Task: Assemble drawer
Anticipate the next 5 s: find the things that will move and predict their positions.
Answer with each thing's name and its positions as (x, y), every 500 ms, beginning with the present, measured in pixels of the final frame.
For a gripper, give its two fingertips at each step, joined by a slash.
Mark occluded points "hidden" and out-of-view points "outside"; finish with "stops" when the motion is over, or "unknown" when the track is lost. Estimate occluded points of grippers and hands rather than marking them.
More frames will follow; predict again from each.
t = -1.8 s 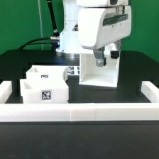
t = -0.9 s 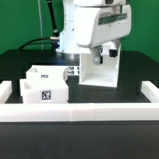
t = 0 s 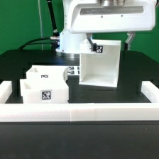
white drawer cabinet: (100, 63) (100, 63) (100, 63) (100, 63) (100, 63) (100, 63) (99, 63) (98, 63) (102, 66) (107, 71) (110, 75)
gripper: (97, 50)/(123, 49) (101, 48)/(127, 48) (105, 40)/(131, 40) (107, 40)/(131, 41) (109, 43)/(132, 43) (110, 48)/(128, 49) (118, 49)/(120, 49) (118, 49)/(120, 49) (123, 51)/(124, 51) (130, 57)/(132, 57) (137, 61)/(139, 61)

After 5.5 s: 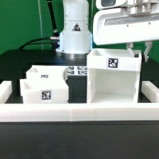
white drawer cabinet: (114, 79) (118, 77) (123, 76) (127, 76) (132, 78) (137, 80) (138, 81) stops
gripper: (140, 61)/(141, 61) (143, 61)/(145, 61) (143, 62)/(145, 62) (143, 61)/(144, 61) (146, 64)/(147, 64) (150, 68)/(151, 68) (153, 69)/(154, 70) (139, 63)/(154, 64) (123, 43)/(147, 39) (109, 51)/(138, 47) (100, 52)/(130, 47)

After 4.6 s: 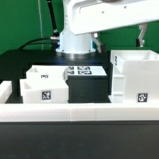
white drawer with knob: (44, 91) (44, 91) (44, 91) (44, 91) (44, 91) (44, 91) (44, 91) (45, 91) (45, 91) (47, 91) (53, 91)
gripper: (104, 51)/(135, 47) (99, 53)/(129, 48) (73, 53)/(100, 50) (57, 64)/(83, 61) (50, 73)/(75, 70) (47, 87)/(72, 84) (48, 94)/(72, 90) (57, 92)/(65, 91) (60, 92)/(62, 92) (63, 90)/(65, 90) (63, 89)/(65, 89)

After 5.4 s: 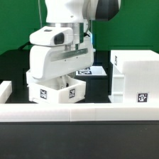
white drawer with knob: (57, 90) (62, 92) (71, 92) (74, 92) (70, 91) (73, 92) (84, 93) (98, 95) (100, 96) (101, 96) (101, 96)
gripper: (65, 90)/(66, 89) (64, 91)/(65, 90) (68, 89)/(69, 89) (69, 89)/(69, 88) (68, 89)/(68, 88) (69, 89)/(69, 89) (74, 90)/(74, 90) (84, 93)/(84, 92) (86, 93)/(86, 93) (89, 93)/(89, 93) (90, 94)/(90, 93)

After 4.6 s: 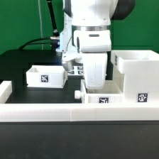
white drawer with knob: (102, 96) (101, 96) (103, 96) (104, 96) (106, 96) (107, 96) stops
gripper: (90, 93)/(90, 93) (90, 94)/(90, 93) (92, 94)/(92, 93) (92, 94)/(92, 93) (97, 93)/(97, 93) (96, 94)/(95, 91) (98, 90)/(96, 80) (85, 82)/(84, 73) (76, 85)/(75, 76) (64, 99)/(65, 87) (79, 101)/(78, 89)

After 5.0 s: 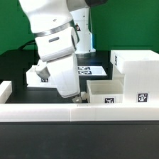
white drawer with knob: (107, 96) (113, 96) (118, 96) (123, 96) (130, 96) (133, 96) stops
gripper: (79, 101)/(78, 89) (79, 102)/(78, 90) (87, 101)/(83, 89) (104, 101)/(99, 89) (113, 100)/(107, 88) (94, 99)/(90, 87) (67, 81)/(71, 73) (62, 73)/(68, 67) (55, 74)/(69, 68) (50, 69)/(70, 64) (50, 69)/(73, 64)

